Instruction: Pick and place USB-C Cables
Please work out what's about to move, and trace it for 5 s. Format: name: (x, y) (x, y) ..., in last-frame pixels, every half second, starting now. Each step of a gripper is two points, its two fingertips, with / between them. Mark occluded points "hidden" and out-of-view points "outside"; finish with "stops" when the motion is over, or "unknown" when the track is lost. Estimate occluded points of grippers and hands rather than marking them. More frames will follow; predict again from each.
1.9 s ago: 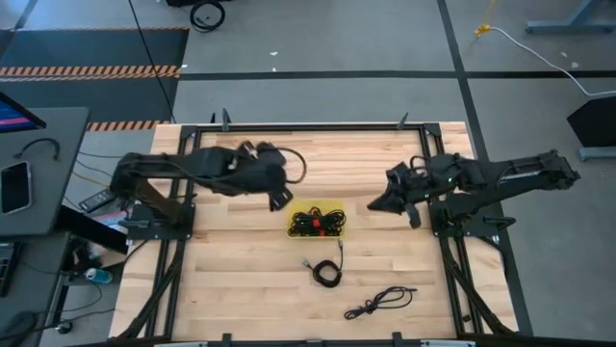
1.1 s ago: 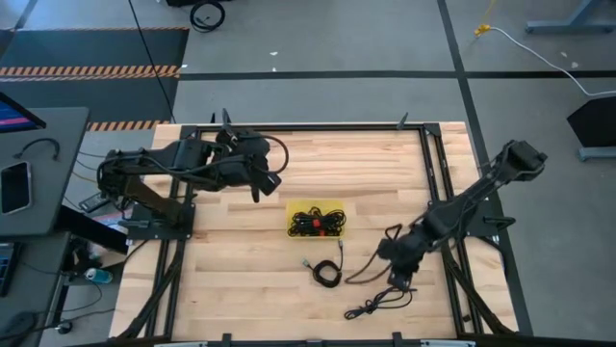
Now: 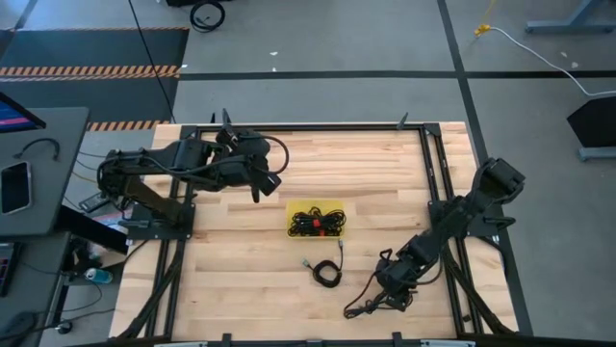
loosely knotted black cable: (381, 302) (381, 303) (336, 245) (327, 222) (322, 209) (325, 209) stops
robot's left gripper: (268, 149)/(268, 149) (268, 149)/(268, 149) (268, 149)/(268, 149) (268, 149)/(268, 149) (268, 149)/(268, 149) (268, 149)/(268, 149) (268, 149)/(268, 149) (272, 196)/(272, 196) (304, 238)/(304, 238) (302, 250)/(301, 253) (309, 255)/(301, 269)
robot's right gripper: (399, 304)/(403, 293) (402, 304)/(402, 303) (355, 257)/(356, 256) (344, 216)/(344, 215) (342, 209)/(342, 208) (346, 207)/(347, 206) (335, 205)/(337, 198) (325, 185)/(326, 178) (334, 146)/(334, 138) (355, 111)/(355, 101) (362, 110)/(362, 100)

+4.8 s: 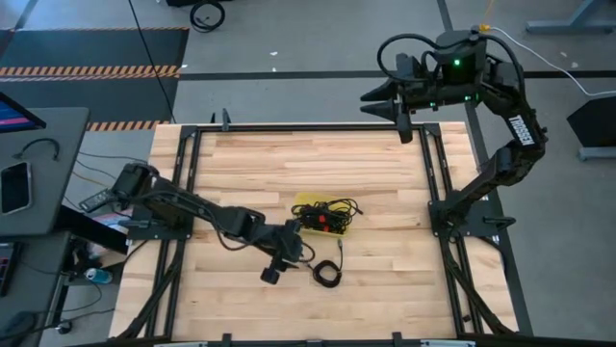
robot's left gripper: (304, 256)/(299, 267) (312, 252)/(305, 266) (310, 261)/(302, 274) (310, 259)/(305, 269) (308, 263)/(308, 263) (309, 262)/(308, 265) (317, 259)/(311, 270) (318, 259)/(312, 270) (316, 263)/(315, 264) (323, 261)/(323, 261) (318, 256)/(312, 265)

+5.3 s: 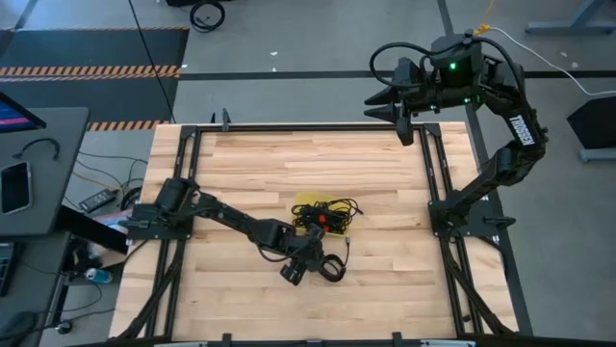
coiled black cable: (331, 266) (331, 266) (336, 262) (349, 254) (375, 230) (353, 217) (330, 204) (314, 185) (308, 185) (311, 205) (314, 212)
robot's left gripper: (320, 253)/(313, 264) (321, 255)/(316, 264) (323, 259)/(323, 260) (338, 250)/(338, 251) (362, 223)/(362, 224) (334, 196)/(333, 197) (321, 199)/(321, 200) (301, 183)/(301, 185) (293, 181)/(293, 182) (299, 201)/(299, 202) (307, 216)/(307, 217)
robot's right gripper: (365, 114)/(365, 104) (365, 114)/(365, 104) (365, 113)/(365, 103) (365, 113)/(365, 103) (365, 114)/(366, 104) (365, 114)/(366, 104) (368, 103)/(370, 94) (387, 100)/(391, 94) (359, 150)/(360, 148) (336, 153)/(336, 153) (335, 155)/(335, 155)

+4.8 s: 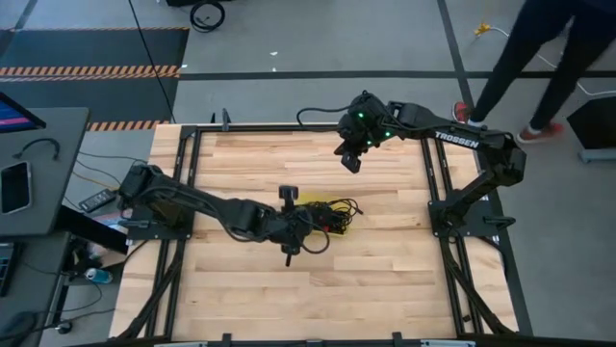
robot's left gripper: (308, 212)/(308, 213) (306, 217)/(306, 218) (306, 219)/(306, 220) (306, 216)/(307, 224) (320, 206)/(320, 218) (316, 209)/(316, 220) (317, 210)/(317, 220) (322, 213)/(322, 217) (312, 199)/(312, 199) (265, 184)/(265, 184) (242, 170)/(242, 170)
robot's right gripper: (335, 154)/(335, 154) (334, 156)/(334, 156) (334, 156)/(334, 156) (334, 156)/(334, 156) (334, 156)/(334, 156) (334, 156)/(334, 156) (333, 155)/(333, 155) (333, 155)/(333, 155) (335, 158)/(335, 157) (332, 192)/(332, 192) (333, 205)/(333, 205)

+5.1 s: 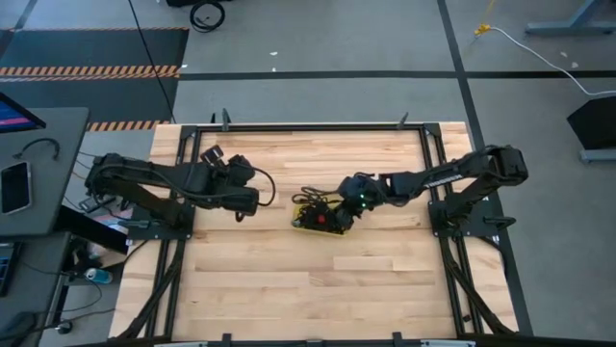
coiled black cable: (307, 203) (309, 207) (308, 207) (306, 207) (305, 206) (304, 206) (304, 206) (297, 205) (292, 205) stops
robot's left gripper: (242, 169)/(242, 170) (242, 169)/(242, 169) (243, 169)/(243, 169) (249, 170)/(249, 170) (256, 186)/(256, 186) (269, 193)/(269, 193) (275, 190)/(275, 190) (278, 189)/(278, 189) (273, 195)/(273, 195) (271, 210)/(271, 210) (275, 224)/(275, 224)
robot's right gripper: (334, 210)/(334, 210) (333, 219)/(333, 219) (329, 218)/(329, 217) (332, 217)/(333, 215) (338, 193)/(339, 193) (372, 218)/(372, 218) (357, 243)/(357, 243) (348, 224)/(348, 224) (344, 217)/(344, 217) (352, 199)/(352, 199) (355, 208)/(355, 208)

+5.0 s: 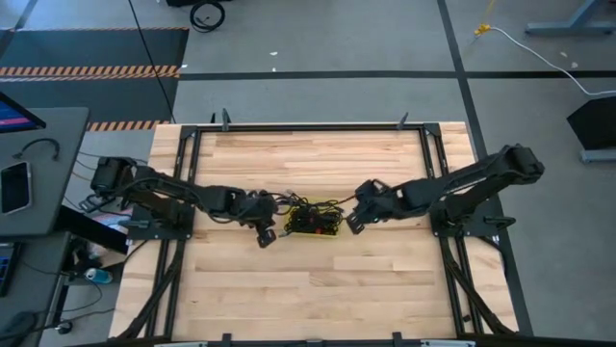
robot's right gripper: (355, 208)/(355, 208) (343, 227)/(343, 227) (341, 220)/(341, 220) (341, 218)/(341, 218) (341, 215)/(341, 215) (341, 216)/(341, 215) (342, 224)/(342, 224) (345, 218)/(345, 217) (351, 229)/(351, 229) (347, 229)/(347, 229) (344, 228)/(344, 228)

